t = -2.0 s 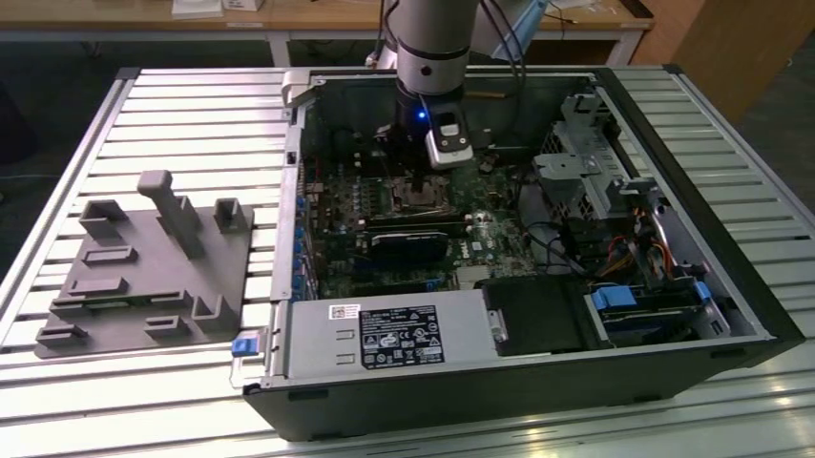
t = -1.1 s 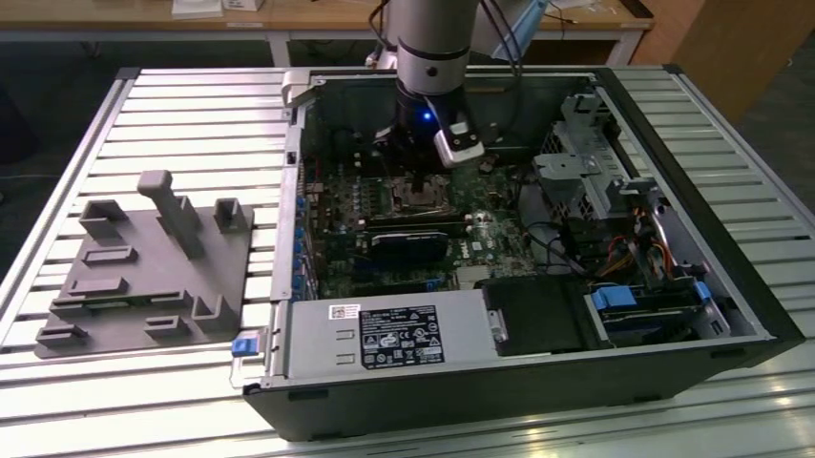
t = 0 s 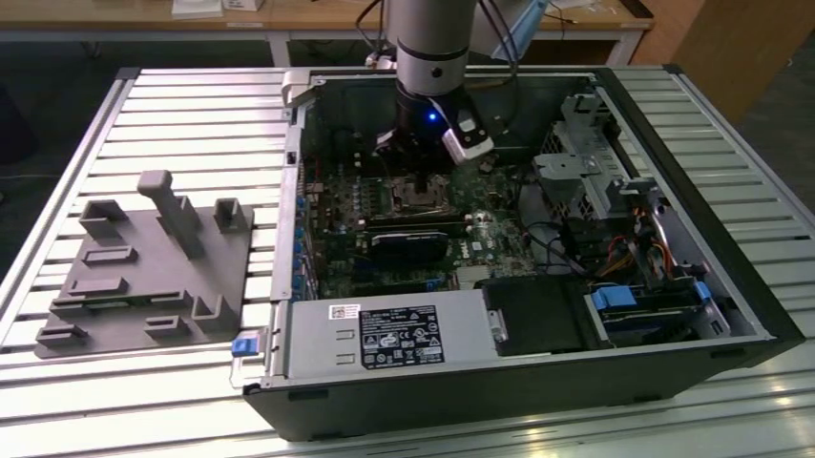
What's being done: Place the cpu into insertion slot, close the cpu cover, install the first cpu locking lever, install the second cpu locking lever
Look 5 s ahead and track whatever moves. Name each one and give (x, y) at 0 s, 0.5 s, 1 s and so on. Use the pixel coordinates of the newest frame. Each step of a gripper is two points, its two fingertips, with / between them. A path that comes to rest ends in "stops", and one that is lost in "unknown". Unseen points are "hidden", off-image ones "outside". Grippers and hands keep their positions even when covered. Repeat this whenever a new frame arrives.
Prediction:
gripper: (421, 192)/(421, 192) (421, 192)/(421, 192) (420, 192)/(419, 192) (417, 193)/(417, 193) (412, 194)/(412, 194) (405, 195)/(404, 195) stops

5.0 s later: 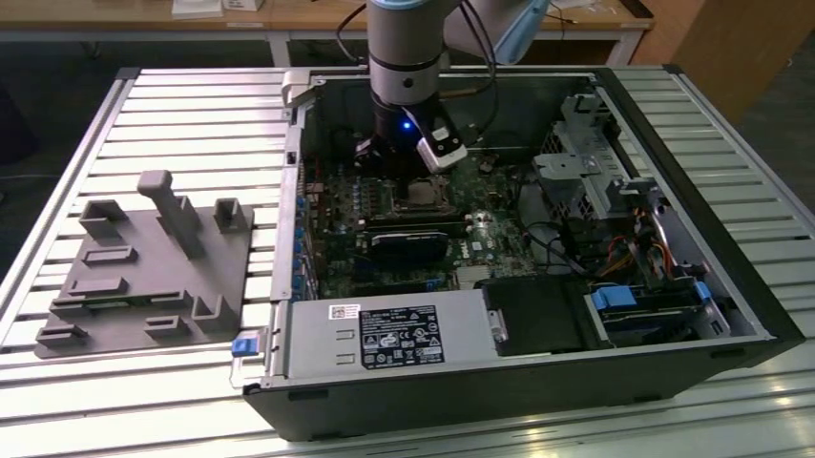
gripper: (403, 198)/(403, 198) (404, 198)/(404, 198) (404, 195)/(404, 195) (404, 194)/(404, 194) (409, 193)/(409, 193) (419, 193)/(419, 193) (421, 192)/(421, 192) (422, 187)/(421, 187) (422, 182)/(422, 182) stops

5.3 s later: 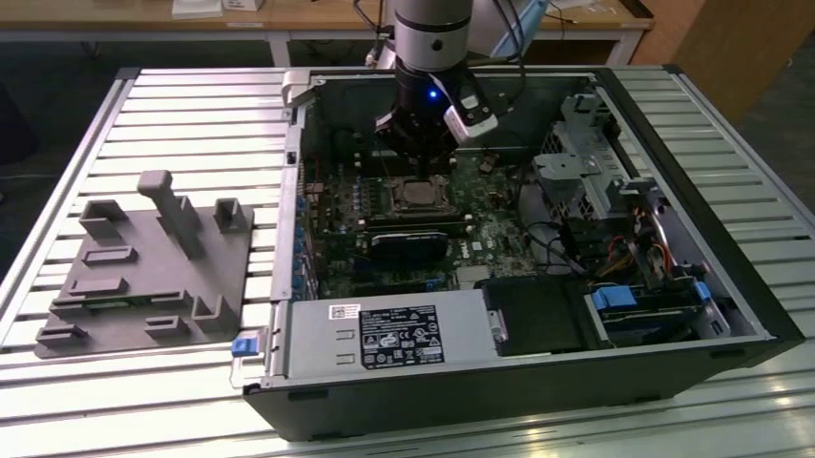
gripper: (423, 179)/(423, 179) (422, 179)/(422, 179) (417, 179)/(417, 179) (411, 179)/(410, 179) (403, 180)/(402, 180) (394, 180)/(393, 180) (387, 180)/(386, 181) (380, 181)/(380, 181) (380, 178)/(380, 178) (381, 175)/(380, 175) (377, 172)/(377, 172)

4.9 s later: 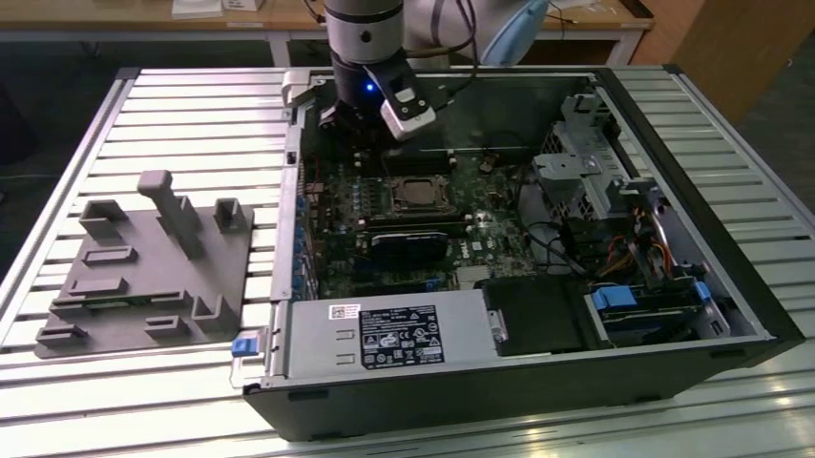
metal cpu locking lever: (385, 167) (385, 167) (385, 167) (385, 167) (385, 167) (391, 167) (398, 167) (405, 168) stops
gripper: (379, 172)/(378, 172) (374, 169)/(374, 169) (371, 162)/(371, 162) (369, 155)/(369, 155) (370, 154)/(369, 154) (377, 153)/(377, 153) (391, 153)/(391, 153) (402, 152)/(402, 152) (403, 152)/(403, 152) (407, 153)/(406, 153) (412, 153)/(411, 153)

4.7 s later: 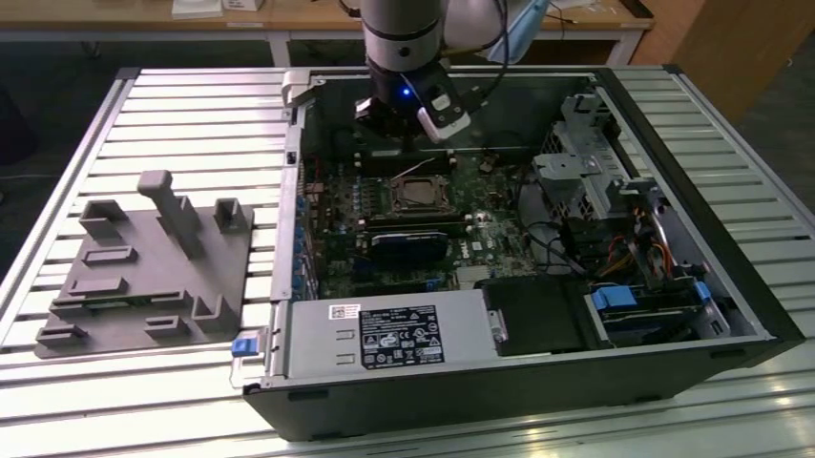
gripper: (409, 153)/(409, 153) (413, 153)/(413, 153) (416, 154)/(416, 155) (418, 158)/(417, 158) (420, 162)/(420, 162) stops

